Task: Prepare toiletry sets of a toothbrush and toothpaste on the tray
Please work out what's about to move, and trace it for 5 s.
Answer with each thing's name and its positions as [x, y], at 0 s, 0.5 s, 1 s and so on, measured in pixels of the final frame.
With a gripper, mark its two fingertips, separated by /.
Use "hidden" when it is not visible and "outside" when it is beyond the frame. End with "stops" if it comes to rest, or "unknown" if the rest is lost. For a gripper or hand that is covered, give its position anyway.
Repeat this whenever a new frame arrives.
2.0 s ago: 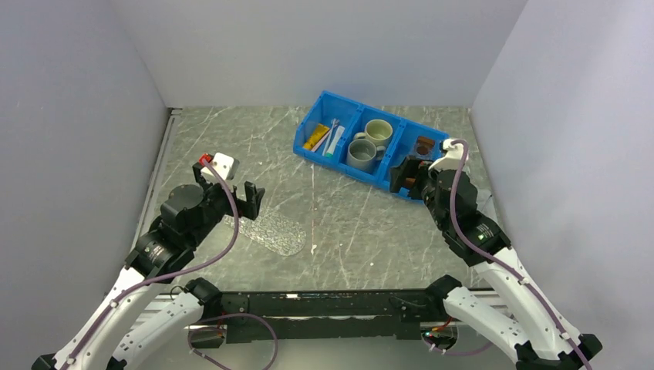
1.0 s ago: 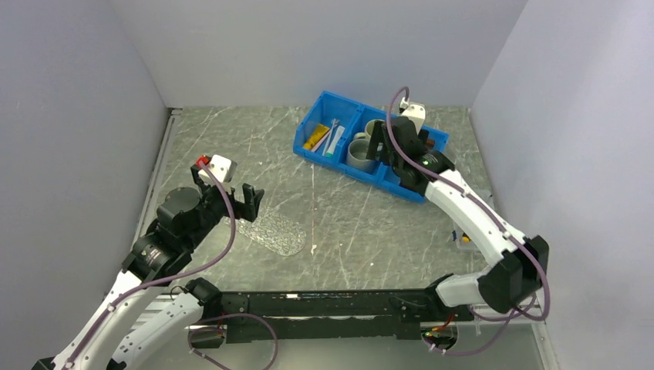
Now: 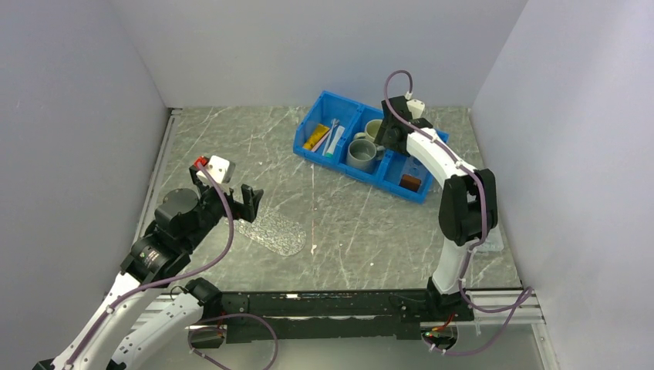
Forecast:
blue three-compartment bin: [370, 146] [370, 146] [370, 146] [367, 147] [342, 154] [326, 160] stops
clear holder with brown ends: [418, 164] [418, 164] [418, 164] [415, 163] [394, 159] [377, 159] stops
grey mug: [362, 154] [362, 154] [362, 154] [360, 155] [339, 166] [324, 172] stops
pale green mug: [377, 133] [377, 133] [377, 133] [372, 133] [345, 139] [327, 145] stops
yellow toothpaste tube: [316, 137] [316, 137] [316, 137] [312, 140] [285, 161] [268, 174] stops
white toothpaste tube with green cap: [334, 141] [334, 141] [334, 141] [331, 143] [307, 160] [290, 170] stops
pink toothbrush: [324, 138] [324, 138] [324, 138] [320, 140] [293, 160] [276, 172] stops
pale blue toothbrush: [330, 137] [330, 137] [330, 137] [325, 139] [298, 157] [282, 168] stops
robot's left gripper: [230, 177]/[262, 190] [230, 177]/[262, 190] [230, 177]/[262, 190] [230, 177]/[262, 190] [229, 177]/[261, 190] [228, 176]/[260, 190] [228, 176]/[260, 190] [227, 176]/[259, 189] [224, 177]/[257, 188] [221, 189]/[253, 192] [210, 199]/[237, 192]
robot's right gripper: [384, 143]/[402, 151] [386, 146]/[396, 151] [388, 149]/[394, 151] [385, 148]/[391, 149] [358, 153]/[364, 153] [347, 156]/[353, 157] [346, 153]/[352, 154] [344, 152]/[354, 154] [347, 139]/[366, 141] [334, 196]/[352, 194] [310, 230]/[327, 225]

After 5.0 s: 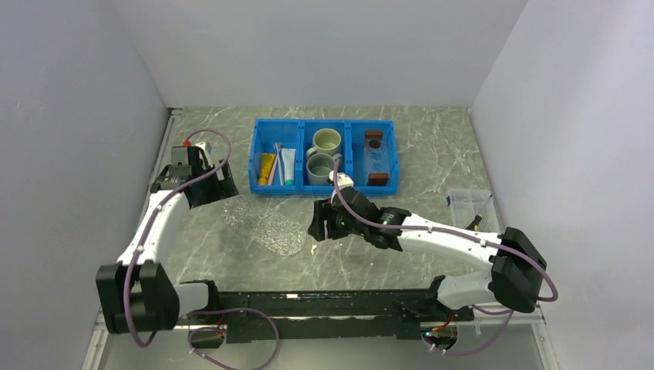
clear textured oval tray: [264, 226] [264, 226] [264, 226] [270, 230] [280, 237] [292, 242] [305, 247] [310, 248] [316, 247] [321, 245] [322, 244]
robot's left gripper: [211, 200]/[237, 192] [213, 197]/[235, 186] [220, 200]/[239, 189] [224, 202]/[242, 192] [232, 216]/[248, 206] [247, 227]/[262, 218] [255, 236]/[270, 228] [257, 239]/[273, 232] [265, 242]/[280, 236] [271, 240]/[286, 235] [269, 243]/[287, 237]
robot's right gripper: [309, 231]/[326, 227] [305, 241]/[321, 236] [310, 244]/[327, 239] [315, 246]/[331, 240] [321, 247]/[337, 242] [329, 250]/[347, 245] [345, 254]/[363, 253] [348, 254]/[365, 255] [350, 249]/[366, 252] [354, 242]/[371, 246] [359, 242]/[377, 245]

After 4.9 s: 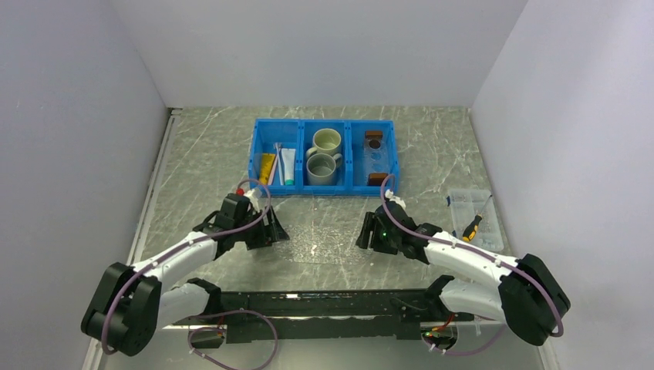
robot's left gripper: [270, 242]/[288, 237] [257, 206]/[281, 203] [241, 189]/[269, 197] [236, 199]/[265, 207] stops
robot's right gripper: [358, 242]/[375, 245] [360, 201]/[381, 202] [358, 154]/[379, 155] [364, 148]/[378, 149] [361, 154]/[374, 154] [362, 155]/[375, 156] [363, 157]/[373, 157] [365, 157]/[371, 157] [366, 152]/[372, 152] [366, 135]/[372, 135] [357, 151]/[364, 151]

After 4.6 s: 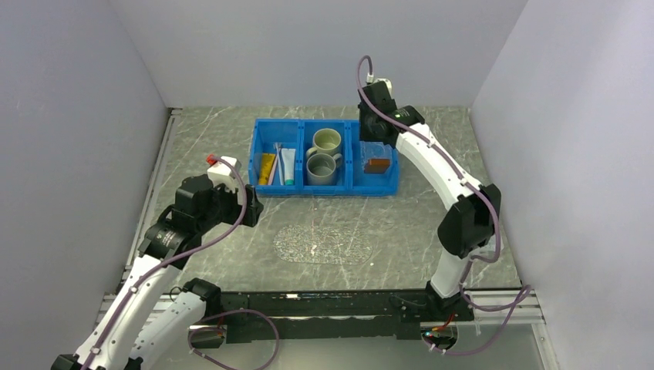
clear holder with brown ends: [375, 142] [362, 171] [349, 201] [329, 226] [325, 232] [324, 234] stops
robot's right gripper: [364, 136]/[371, 136] [352, 161]/[359, 160] [334, 194]/[341, 194] [317, 221]/[324, 221] [315, 227]/[322, 227] [311, 231]/[318, 231] [311, 233]/[318, 233] [311, 233]/[318, 233] [306, 232]/[321, 232] [306, 217]/[322, 216] [316, 189]/[330, 185]

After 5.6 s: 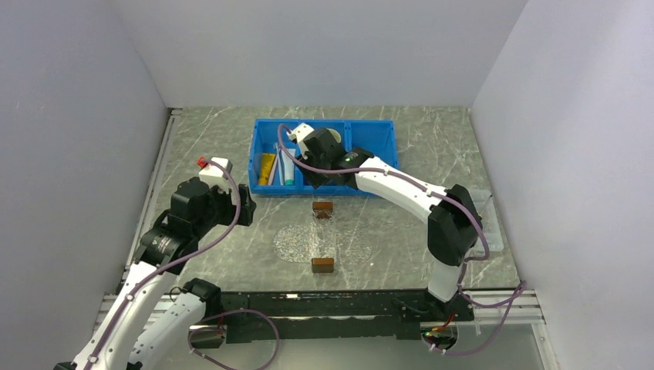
grey mug: hidden [322, 169] [322, 169] [322, 169] [322, 169] [322, 168] [323, 164] [332, 167] [350, 191] [366, 214] [362, 228]
robot's right gripper: [311, 179]/[322, 169] [308, 176]/[317, 165] [312, 179]/[319, 169] [312, 178]/[316, 173] [313, 178]/[313, 178] [313, 177]/[313, 177] [313, 166]/[313, 166] [315, 164]/[315, 164] [337, 178]/[337, 178] [354, 217]/[354, 216] [349, 234]/[350, 234]

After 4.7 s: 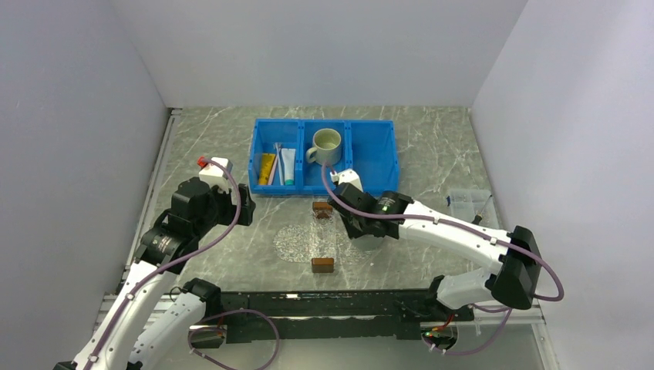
grey mug: [365, 224] [361, 231] [358, 235] stops
robot's right gripper: [352, 226]/[353, 226] [348, 236]/[348, 236] [343, 236]/[343, 236] [342, 237]/[343, 237] [342, 238]/[342, 237] [341, 238]/[342, 237] [338, 237]/[346, 234] [335, 223]/[347, 219] [335, 186]/[350, 182] [323, 161]/[338, 158] [315, 155]/[329, 157]

